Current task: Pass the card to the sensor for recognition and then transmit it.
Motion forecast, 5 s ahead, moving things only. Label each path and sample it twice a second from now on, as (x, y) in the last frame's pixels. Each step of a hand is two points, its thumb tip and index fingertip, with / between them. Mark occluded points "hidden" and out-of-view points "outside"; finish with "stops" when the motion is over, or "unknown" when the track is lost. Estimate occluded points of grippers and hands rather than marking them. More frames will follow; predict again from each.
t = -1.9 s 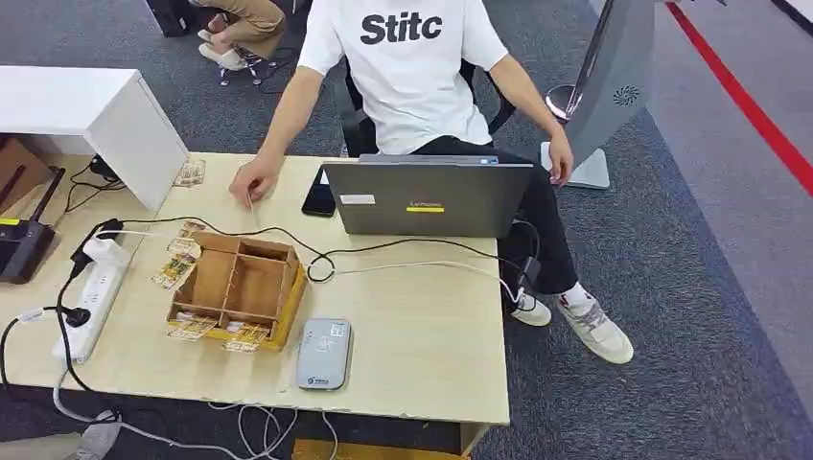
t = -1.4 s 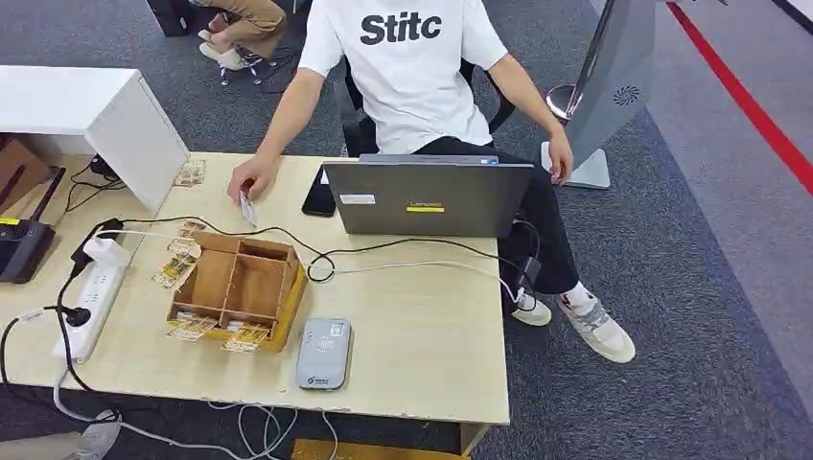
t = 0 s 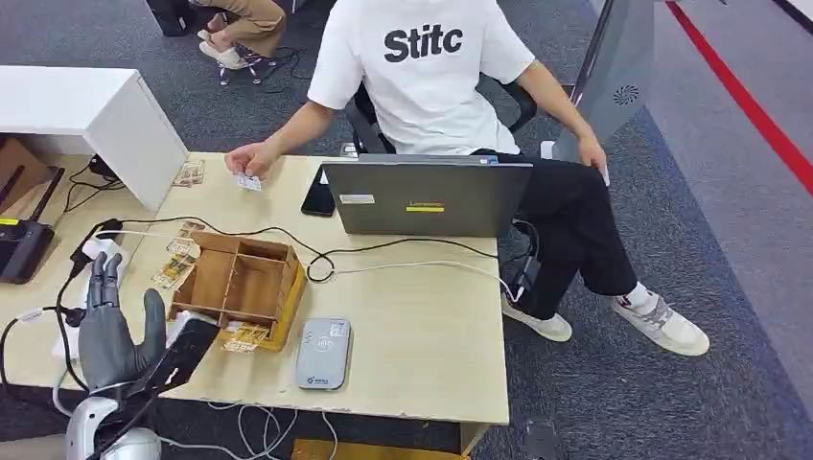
white ID card: (248, 180) (230, 177) (212, 173) (194, 169) (231, 214) (267, 260) (304, 305) (270, 268) (236, 231) (207, 198) (191, 181)
left robot hand: (151, 291)/(117, 255) (161, 252)/(137, 218) (171, 213)/(157, 181) (182, 174)/(177, 144) (219, 219)/(217, 192) (257, 264)/(258, 241) (295, 309)/(299, 290) (261, 273)/(263, 251) (228, 237)/(228, 213) (199, 207)/(196, 180) (191, 201)/(180, 172)
human hand on the left: (250, 172)/(234, 173) (232, 165)/(214, 162) (213, 158)/(194, 151) (194, 151)/(174, 140) (191, 169)/(180, 165) (188, 187)/(185, 191) (184, 205)/(191, 216) (195, 201)/(200, 214) (205, 196)/(209, 212) (210, 190)/(213, 208) (191, 177)/(196, 192)
human hand on the right: (587, 165)/(601, 182) (555, 153)/(564, 169) (523, 141)/(528, 157) (490, 128)/(492, 145) (491, 132)/(493, 148) (491, 135)/(494, 151) stops

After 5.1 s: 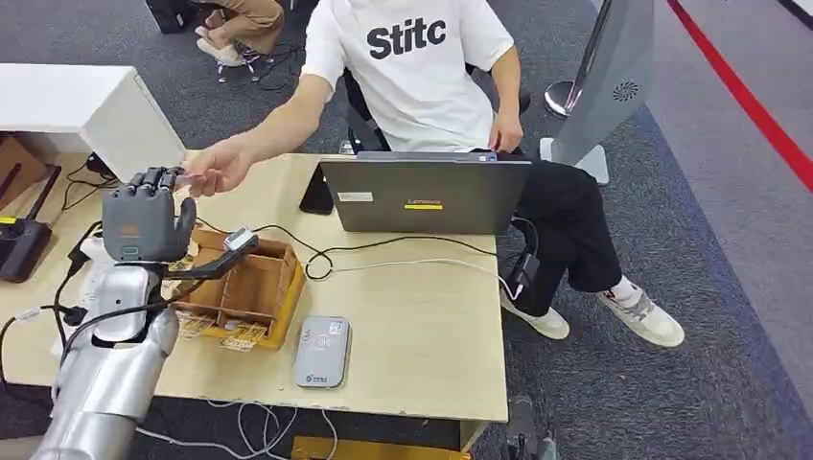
white ID card: (188, 178) (330, 132) (443, 96) (400, 121) (285, 188) stops
yellow patterned card: (245, 335) (245, 335) (245, 335) (245, 335) (245, 335) (245, 335) (245, 335) (245, 335) (244, 333) (230, 291) (175, 235)
left robot hand: (189, 200)/(177, 170) (210, 204)/(170, 150) (224, 210)/(168, 136) (226, 232)/(199, 158) (286, 297)/(286, 227) (324, 350)/(330, 283) (297, 356)/(296, 290) (256, 353)/(248, 288) (245, 343)/(242, 316) (229, 299)/(225, 285) (181, 239)/(177, 225)
right robot hand: (522, 441)/(549, 435) (522, 441)/(549, 435) (522, 441)/(549, 435) (523, 441)/(550, 435) (528, 444)/(555, 438) (534, 450)/(561, 446) (535, 450)/(563, 447) (533, 449)/(561, 444) (532, 449)/(560, 443) (531, 448)/(559, 443) (527, 443)/(555, 438)
human hand on the left: (187, 174)/(193, 189) (329, 127)/(332, 144) (440, 91)/(439, 109) (389, 119)/(382, 130) (347, 143)/(340, 139) (455, 98)/(464, 89) (471, 111)/(480, 110) (475, 119)/(481, 128) (475, 119)/(481, 128) (475, 114)/(483, 117) (304, 158)/(282, 142)
human hand on the right: (492, 139)/(495, 154) (471, 110)/(471, 130) (456, 87)/(452, 110) (463, 93)/(464, 112) (474, 114)/(477, 130) (472, 127)/(475, 141) stops

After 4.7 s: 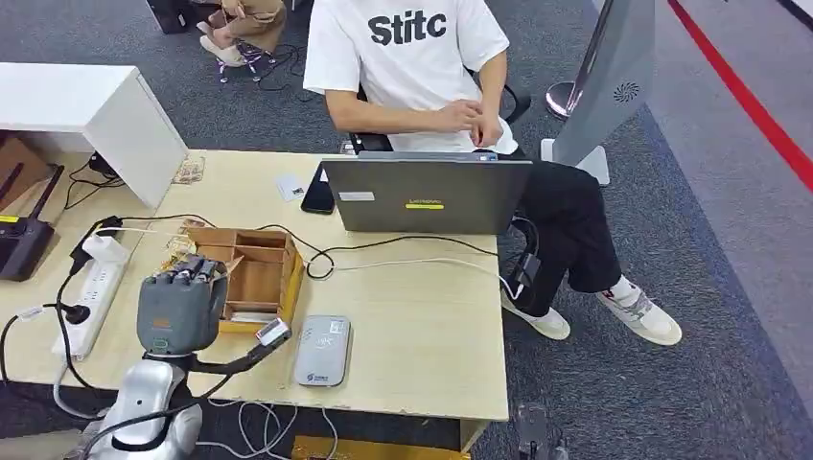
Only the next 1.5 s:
yellow patterned card: (224, 271) (142, 211) (147, 203) (226, 182)
left robot hand: (222, 278)/(217, 266) (154, 212)/(150, 198) (154, 220)/(142, 200) (183, 263)/(94, 221)
human hand on the left: (475, 112)/(484, 112) (191, 189)/(147, 161) (163, 201)/(145, 194) (232, 176)/(220, 178)

